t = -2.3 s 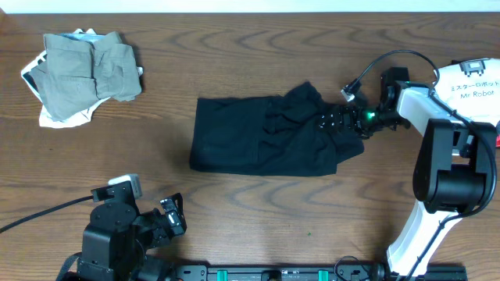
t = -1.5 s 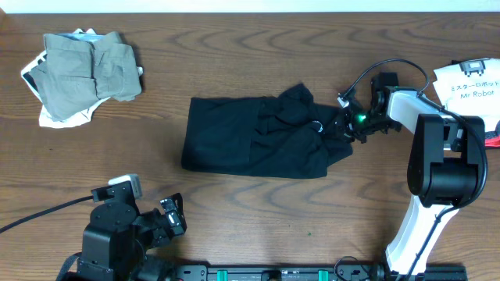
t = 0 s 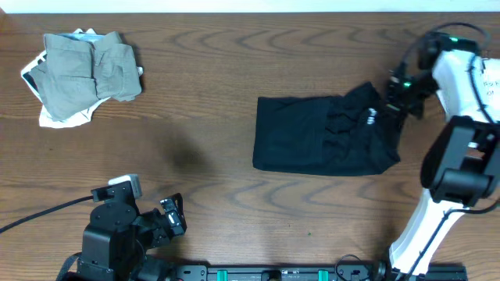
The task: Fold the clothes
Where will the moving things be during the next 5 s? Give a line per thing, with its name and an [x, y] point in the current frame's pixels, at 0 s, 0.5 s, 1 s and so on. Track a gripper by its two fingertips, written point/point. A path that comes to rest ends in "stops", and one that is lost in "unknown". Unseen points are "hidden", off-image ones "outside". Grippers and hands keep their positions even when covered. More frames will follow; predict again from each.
black shirt: [329, 133] [311, 134] [297, 135] [290, 137] [284, 138] [285, 136] [285, 133] [283, 135] [280, 138] stops
robot's right gripper: [379, 119]/[379, 119] [332, 111]/[332, 111] [295, 112]/[295, 112] [274, 121]/[274, 121] [258, 130]/[263, 130] [258, 115]/[258, 115] [284, 83]/[284, 83] [254, 132]/[254, 131] [246, 135]/[252, 134] [278, 83]/[279, 83] [260, 110]/[260, 110]

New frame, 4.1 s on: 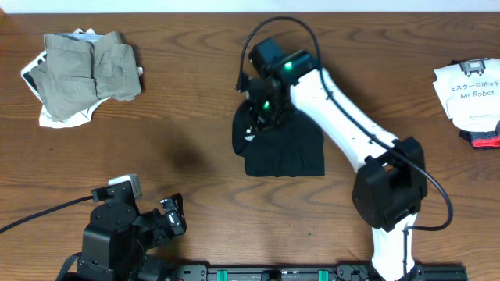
robot's right gripper: [249, 130]/[254, 128] [279, 84]/[280, 84] [254, 119]/[254, 119] [236, 143]/[236, 143] [256, 101]/[257, 102] [273, 108]/[275, 109] [274, 118]/[274, 118] [284, 107]/[284, 107] [266, 156]/[267, 156] [273, 170]/[275, 171] [264, 149]/[265, 149]

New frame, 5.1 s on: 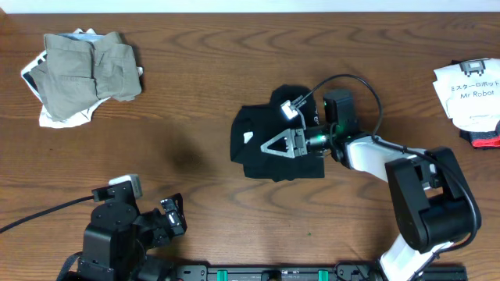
robot's right gripper: [262, 147]/[263, 148] [251, 165]/[254, 166] [250, 159]/[253, 160] [285, 120]/[289, 123] [291, 134]/[294, 138] [292, 123]/[295, 126] [301, 113]/[312, 118] [367, 106]/[405, 121] [399, 129]/[439, 151] [396, 131]/[435, 152] [395, 131]/[434, 152]

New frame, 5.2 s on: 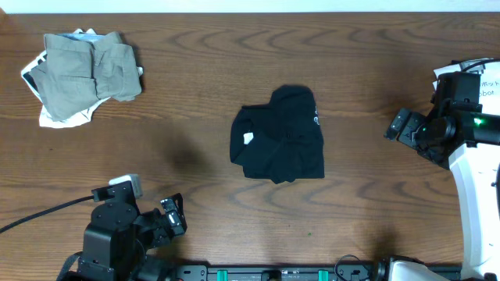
robot's left gripper: [140, 206]/[181, 196] [140, 206]/[181, 196] [140, 206]/[181, 196] [140, 206]/[181, 196] [140, 206]/[181, 196] [140, 206]/[181, 196] [145, 199]/[182, 183] [161, 194]/[184, 178] [202, 150]/[234, 136] [204, 140]/[235, 133] [221, 140]/[245, 136]

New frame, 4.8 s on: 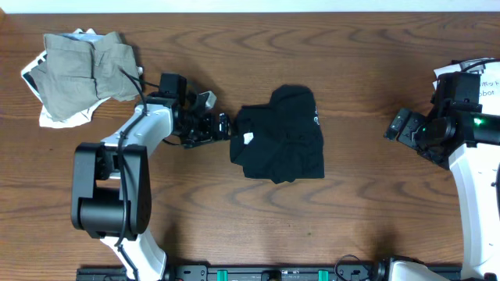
black shirt: [280, 137] [280, 137] [281, 137] [288, 135] [293, 133] [296, 131] [295, 127] [271, 98] [229, 73] [194, 51] [152, 44]
robot's left gripper: [212, 140]/[238, 135] [232, 142]/[253, 137] [238, 154]/[258, 143] [254, 151]/[275, 144] [259, 147]/[277, 142] [262, 144]/[269, 143] [265, 137]/[266, 137] [242, 104]/[243, 104] [195, 82]/[196, 82] [170, 49]/[171, 49] [126, 38]/[129, 38]

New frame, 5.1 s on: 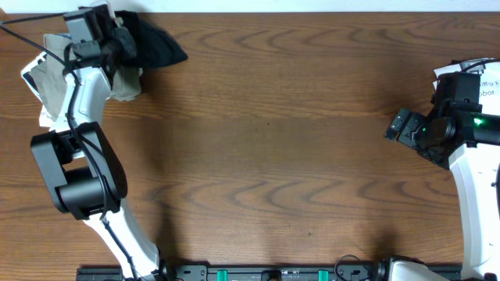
black shirt: [143, 43] [126, 41] [110, 40] [98, 51] [97, 58] [95, 58] [95, 59] [95, 59] [87, 64] stops
robot's left gripper: [122, 35]/[125, 34] [87, 21]/[91, 20] [71, 27]/[75, 26] [65, 51]/[69, 49] [47, 76]/[74, 56] [28, 60]/[57, 37] outside [73, 55]/[73, 55] [49, 72]/[50, 71] [38, 22]/[42, 20] [90, 61]/[94, 59]

